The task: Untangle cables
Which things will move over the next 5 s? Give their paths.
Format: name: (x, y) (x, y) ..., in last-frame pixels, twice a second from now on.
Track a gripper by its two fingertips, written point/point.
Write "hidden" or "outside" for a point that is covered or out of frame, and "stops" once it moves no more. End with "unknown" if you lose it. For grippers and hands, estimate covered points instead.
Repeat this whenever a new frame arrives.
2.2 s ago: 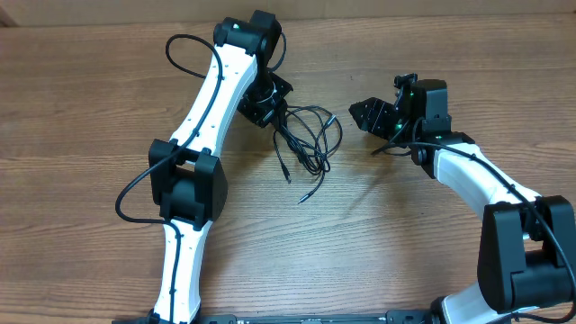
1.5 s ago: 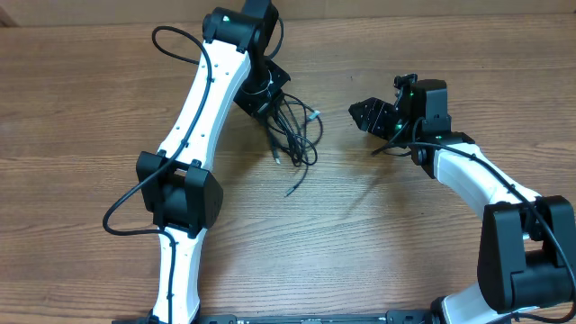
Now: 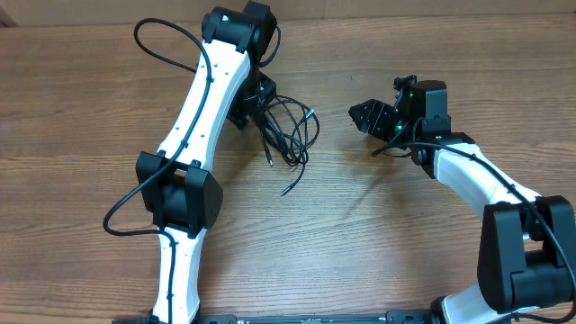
robot's left gripper: (242, 128)/(259, 110) (252, 120)/(269, 102) (256, 119)/(270, 105) (258, 118)/(269, 107) (257, 120)/(270, 106) (261, 116)/(267, 109) (264, 119)/(271, 112) (268, 116)/(268, 115) (267, 117)/(270, 114) (261, 122)/(273, 109) (260, 116)/(264, 111)

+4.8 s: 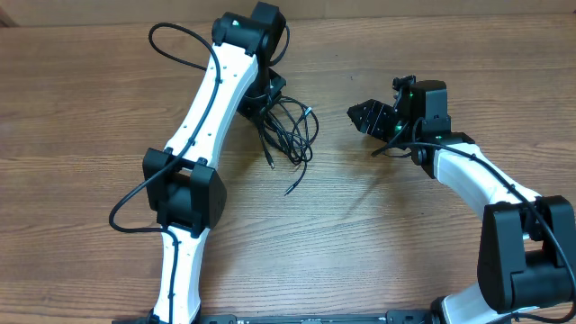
tangled black cables: (289, 133) (289, 133) (286, 130) (264, 107) (258, 94) (269, 103) (290, 109) (305, 113) (310, 125) (316, 128) (311, 133)
robot's left gripper: (260, 117)/(266, 111) (263, 114)/(263, 114) (263, 112)/(264, 112) (252, 66)/(252, 66) (230, 49)/(230, 49) (250, 68)/(250, 68) (284, 70)/(284, 70) (296, 75)/(296, 74) (318, 88)/(318, 88) (331, 90)/(332, 90) (354, 104)/(354, 104)
robot's right gripper: (351, 112)/(371, 120) (351, 112)/(371, 120) (351, 112)/(371, 120) (351, 112)/(371, 120) (348, 111)/(369, 119) (326, 121)/(338, 109) (325, 138)/(325, 112) (321, 144)/(318, 110) (321, 142)/(318, 105) (321, 143)/(318, 106) (317, 134)/(322, 100)

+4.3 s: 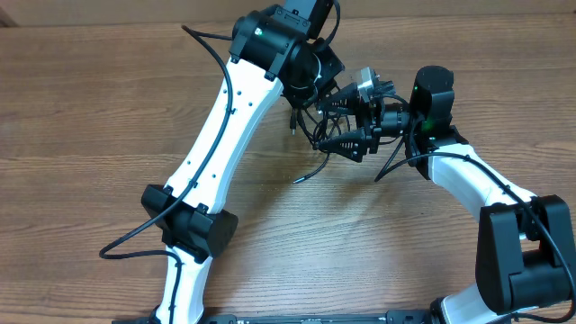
robot's left gripper: (330, 89)/(330, 89) (346, 100)/(346, 100) (333, 98)/(338, 94) (260, 116)/(286, 100) (268, 109)/(303, 89) (263, 109)/(286, 86) (248, 91)/(286, 91) (257, 97)/(286, 116) (268, 89)/(295, 112) (270, 79)/(300, 99) (285, 94)/(315, 112)

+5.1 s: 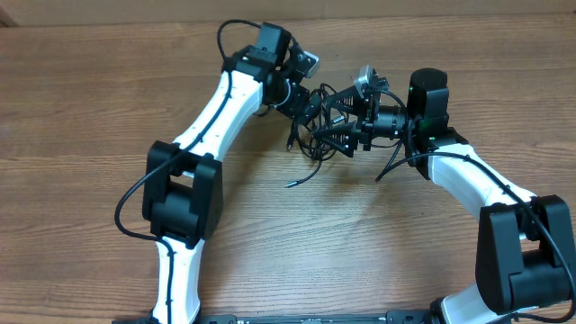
robot's left gripper: (285, 94)/(317, 112) (286, 91)/(320, 104) (286, 103)/(318, 120) (271, 73)/(305, 95) (270, 83)/(302, 102) (276, 80)/(308, 99) (279, 80)/(310, 99) (286, 86)/(317, 105) (294, 88)/(324, 107) (281, 91)/(311, 110) (268, 83)/(299, 101)
robot's right gripper: (317, 133)/(324, 101) (317, 133)/(324, 101) (316, 132)/(325, 100) (316, 132)/(325, 100) (316, 132)/(325, 100) (316, 131)/(325, 100) (316, 131)/(326, 100) (316, 131)/(326, 101) (316, 131)/(326, 101) (316, 131)/(326, 101) (319, 115)/(340, 97)

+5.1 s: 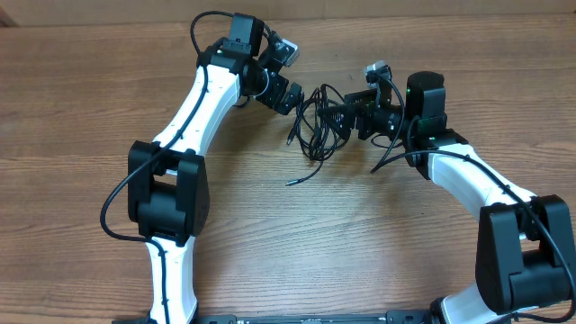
robot's right gripper: (322, 112)/(345, 98) (327, 107)/(350, 95) (319, 106)/(334, 96) (326, 98)/(332, 95) (326, 92)/(326, 92) (349, 68)/(349, 67) (321, 100)/(340, 90) (318, 100)/(333, 92) (316, 100)/(325, 95) stops

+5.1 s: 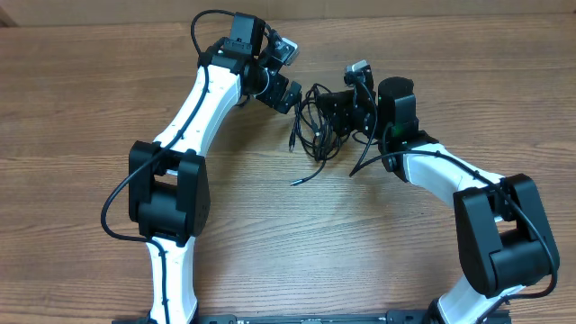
tangled black cables: (319, 126) (320, 119) (341, 102) (345, 107) (339, 107) (347, 105) (341, 110) (340, 113) (341, 117) (339, 116) (336, 115)
robot's left gripper: (266, 81)/(298, 99) (265, 80)/(297, 99) (286, 82)/(313, 99) (286, 58)/(308, 69) (298, 50)/(319, 63) (315, 56)/(338, 73) (308, 47)/(338, 65) (280, 39)/(317, 53) (261, 53)/(294, 65) (285, 80)/(306, 102) (316, 71)/(338, 99)
robot's right gripper: (321, 99)/(321, 99) (324, 82)/(324, 82) (340, 66)/(340, 66) (347, 67)/(347, 67) (347, 67)/(347, 67) (346, 68)/(346, 68) (338, 72)/(338, 72) (329, 83)/(329, 83) (329, 81)/(329, 80) (332, 72)/(332, 72) (333, 70)/(333, 70)

